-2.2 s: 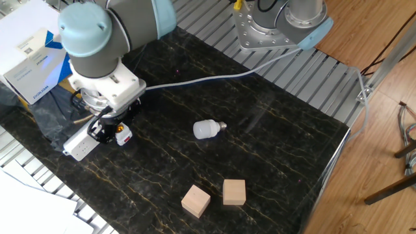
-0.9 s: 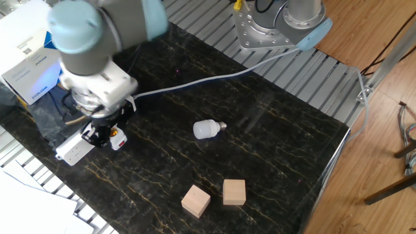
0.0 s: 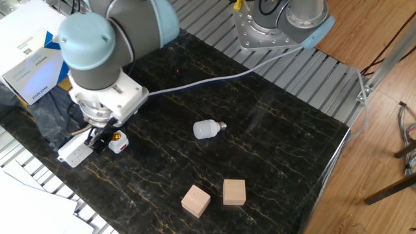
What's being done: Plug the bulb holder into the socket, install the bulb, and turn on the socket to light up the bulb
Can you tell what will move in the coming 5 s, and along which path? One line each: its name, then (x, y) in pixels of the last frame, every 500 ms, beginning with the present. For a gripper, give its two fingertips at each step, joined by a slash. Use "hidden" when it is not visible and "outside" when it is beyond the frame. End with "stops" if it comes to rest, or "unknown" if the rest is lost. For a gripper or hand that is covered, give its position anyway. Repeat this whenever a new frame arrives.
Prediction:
gripper: (124, 131)/(108, 149) (125, 125)/(109, 144) (131, 129)/(116, 145) (132, 145)/(129, 148) (128, 153)/(128, 153) (124, 151)/(124, 151) (121, 147)/(120, 148) stops

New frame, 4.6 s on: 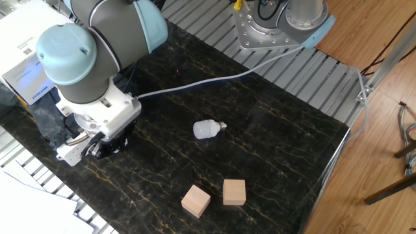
gripper: (122, 148)/(122, 149) (122, 148)/(121, 148) (121, 147)/(120, 148) (121, 147)/(121, 148) (124, 148)/(122, 150) (134, 140)/(125, 149) (166, 130)/(151, 148) (176, 128)/(163, 149) (179, 120)/(172, 140) (187, 116)/(183, 135) (194, 122)/(191, 141)

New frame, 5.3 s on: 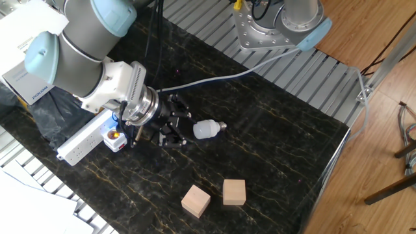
white light bulb: (209, 129) (209, 129) (209, 129) (209, 129) (209, 129) (209, 129) (209, 129) (209, 129) (211, 129) (208, 127) (197, 121)
gripper: (196, 121)/(193, 140) (197, 114)/(193, 140) (198, 115)/(194, 139) (201, 118)/(198, 142) (204, 115)/(202, 138) (204, 115)/(202, 136) (205, 116)/(203, 137) (206, 118)/(205, 138) (206, 119)/(204, 135) (206, 118)/(204, 132) (195, 113)/(193, 125)

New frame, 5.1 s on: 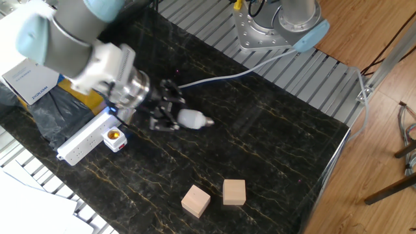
white light bulb: (194, 120) (165, 112) (142, 109) (131, 109) (126, 109) (124, 107) (112, 115) (100, 122) (93, 124) (96, 125) (98, 127)
gripper: (189, 111)/(186, 122) (162, 102)/(158, 114) (144, 99)/(138, 110) (132, 99)/(124, 109) (129, 99)/(119, 109) (124, 97)/(113, 105) (109, 103)/(98, 111) (98, 115)/(86, 122) (89, 112)/(79, 119) (90, 118)/(81, 129) (96, 116)/(87, 126)

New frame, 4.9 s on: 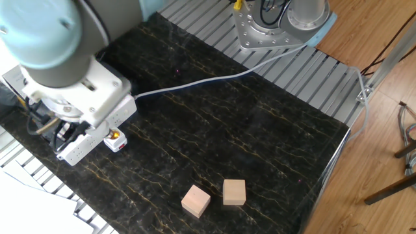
white light bulb: (98, 127) hidden hidden hidden hidden (105, 131) (107, 132) (109, 131) stops
gripper: (96, 117)/(87, 127) (97, 113)/(86, 121) (101, 120)/(88, 128) (102, 120)/(90, 127) (108, 116)/(96, 123) (108, 119)/(95, 125) (108, 123)/(97, 130) (109, 119)/(97, 126) (111, 116)/(100, 122) stops

